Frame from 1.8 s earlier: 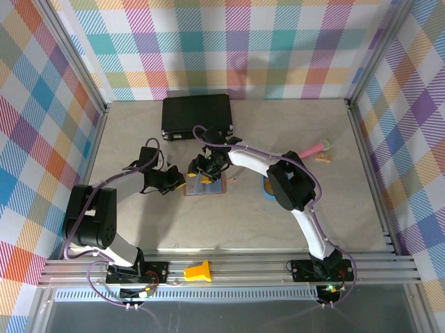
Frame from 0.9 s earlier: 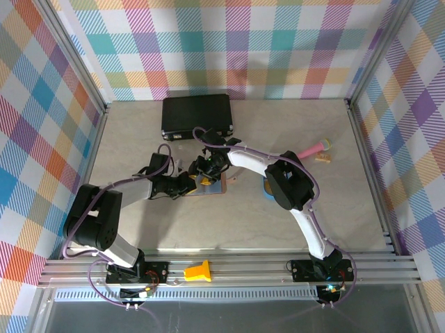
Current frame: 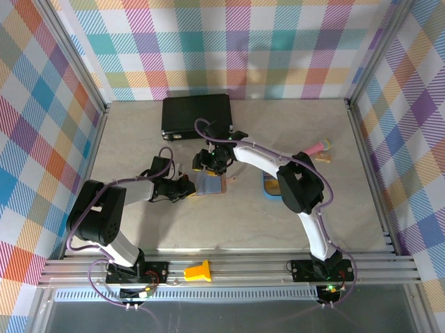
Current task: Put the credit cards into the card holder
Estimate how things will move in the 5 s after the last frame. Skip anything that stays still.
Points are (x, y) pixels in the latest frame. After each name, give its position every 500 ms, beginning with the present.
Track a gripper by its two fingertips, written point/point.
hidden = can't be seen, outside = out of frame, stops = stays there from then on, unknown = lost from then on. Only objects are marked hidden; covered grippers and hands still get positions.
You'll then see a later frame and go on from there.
robot's left gripper: (196, 191)/(196, 191) (196, 191)/(196, 191) (190, 182)/(191, 181) (186, 187)/(187, 186) (184, 186)/(185, 185) (193, 165)/(204, 166) (223, 160)/(231, 173) (229, 174)/(234, 194) stops
robot's right gripper: (196, 170)/(208, 173) (194, 176)/(205, 179) (183, 172)/(193, 175) (180, 175)/(190, 178) (183, 170)/(192, 172) (257, 137)/(268, 131) (277, 172)/(279, 160) (279, 188)/(276, 175) (278, 191)/(274, 179) (276, 181)/(275, 180) (279, 180)/(279, 180)

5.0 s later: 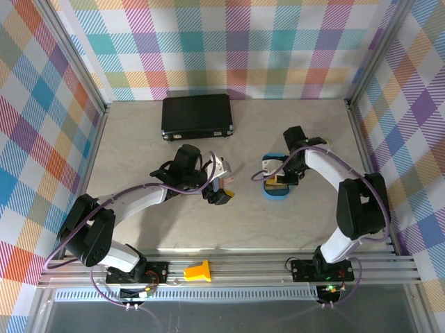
gold credit card: (276, 183) (277, 182) (284, 141) (267, 136) (257, 134) (246, 131) (238, 133) (235, 135) (235, 135) (233, 138) (221, 154)
robot's left gripper: (228, 174)/(233, 195) (229, 174)/(234, 195) (225, 169)/(235, 189) (222, 138)/(235, 137) (218, 148)/(225, 137) (224, 151)/(230, 142) (227, 144)/(230, 136) (230, 140)/(230, 140) (231, 140)/(231, 140) (212, 150)/(218, 136) (173, 171)/(182, 158)
robot's right gripper: (279, 180)/(279, 180) (279, 180)/(279, 180) (291, 135)/(291, 135) (269, 134)/(269, 134) (254, 132)/(254, 132) (251, 129)/(251, 129) (244, 132)/(244, 132) (241, 131)/(241, 132) (241, 132)/(241, 135) (241, 139)/(241, 139) (213, 171)/(213, 171)

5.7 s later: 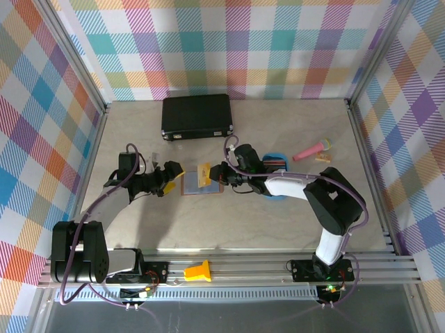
robot's left gripper: (174, 183)/(184, 171) (174, 188)/(183, 177) (173, 190)/(183, 179) (173, 190)/(183, 179) (175, 188)/(183, 179) (182, 186)/(189, 178) stops

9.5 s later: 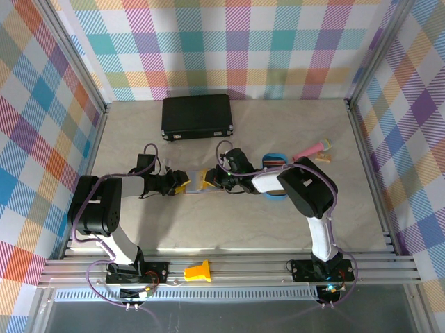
gold credit card: (206, 180) (204, 181) (205, 181) (205, 181) (205, 181) (204, 181) (200, 181) stops
robot's right gripper: (204, 180)/(205, 180) (205, 166)/(213, 168) (204, 176)/(213, 176) (204, 178)/(214, 178) (204, 180)/(214, 180) (203, 180)/(212, 180) (198, 179)/(207, 180) (196, 178)/(203, 179) (209, 178)/(219, 179) (234, 170)/(242, 172) (215, 171)/(223, 172)

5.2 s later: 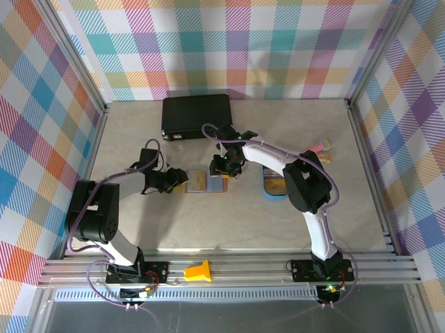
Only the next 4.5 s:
robot's left gripper: (181, 184)/(188, 180) (184, 184)/(192, 180) (185, 181)/(193, 177) (186, 182)/(194, 178) (186, 181)/(194, 177) (193, 171)/(200, 167) (189, 174)/(199, 170) (183, 178)/(199, 174) stops

